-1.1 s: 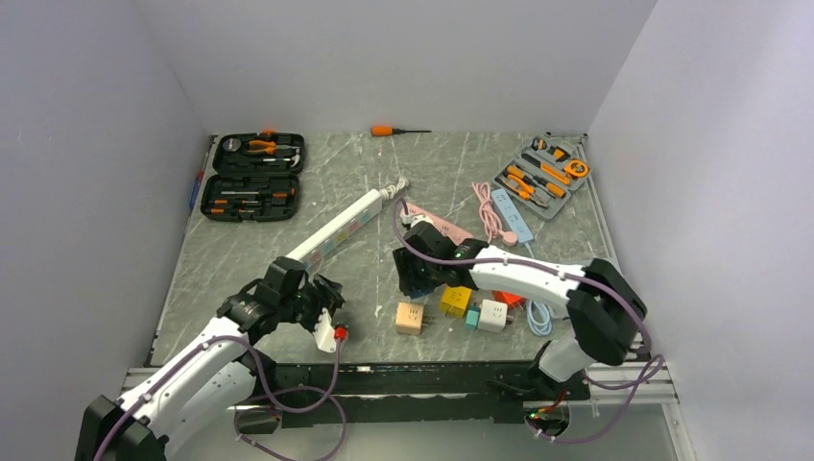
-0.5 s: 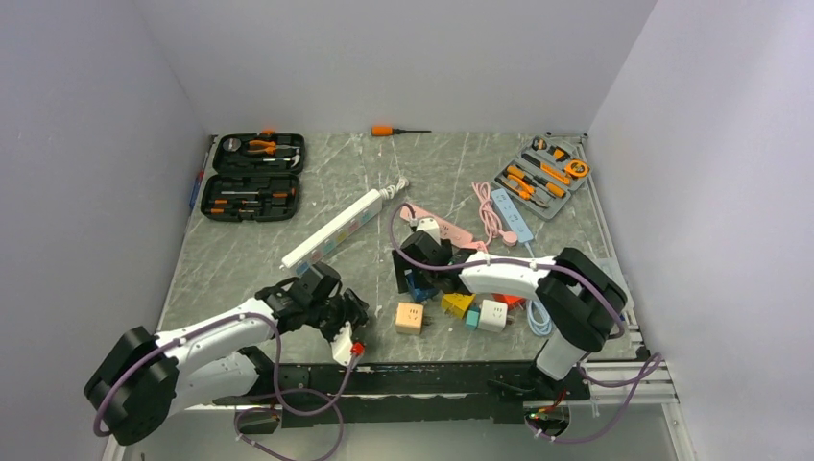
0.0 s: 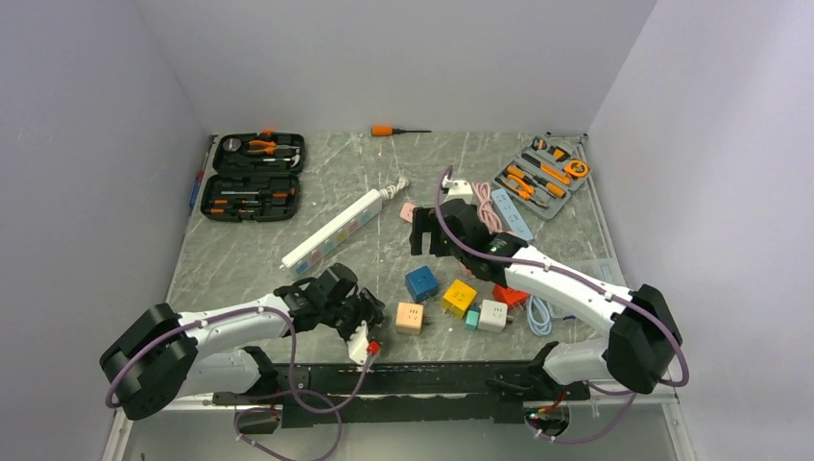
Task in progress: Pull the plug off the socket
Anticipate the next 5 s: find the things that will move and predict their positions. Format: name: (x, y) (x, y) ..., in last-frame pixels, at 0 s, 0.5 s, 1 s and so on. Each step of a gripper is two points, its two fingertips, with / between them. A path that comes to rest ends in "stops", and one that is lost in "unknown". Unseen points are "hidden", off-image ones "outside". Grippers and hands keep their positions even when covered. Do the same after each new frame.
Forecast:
robot's left gripper: (383, 307)/(369, 325) (389, 283)/(369, 314) (321, 195)/(328, 234) (248, 164)/(283, 187) (250, 217)/(284, 226) (253, 222)/(287, 229) (254, 223)/(288, 229) (252, 219)/(287, 224) (260, 227)/(295, 236) (258, 216)/(293, 225) (258, 218)/(293, 226)
robot's right gripper: (412, 238)/(447, 235) (420, 238)/(456, 236) (454, 215)/(489, 222) (480, 197)/(516, 205) (519, 194)/(554, 206) (545, 225)/(576, 243) (549, 222)/(579, 241) (539, 221)/(572, 237) (531, 222)/(566, 234) stops

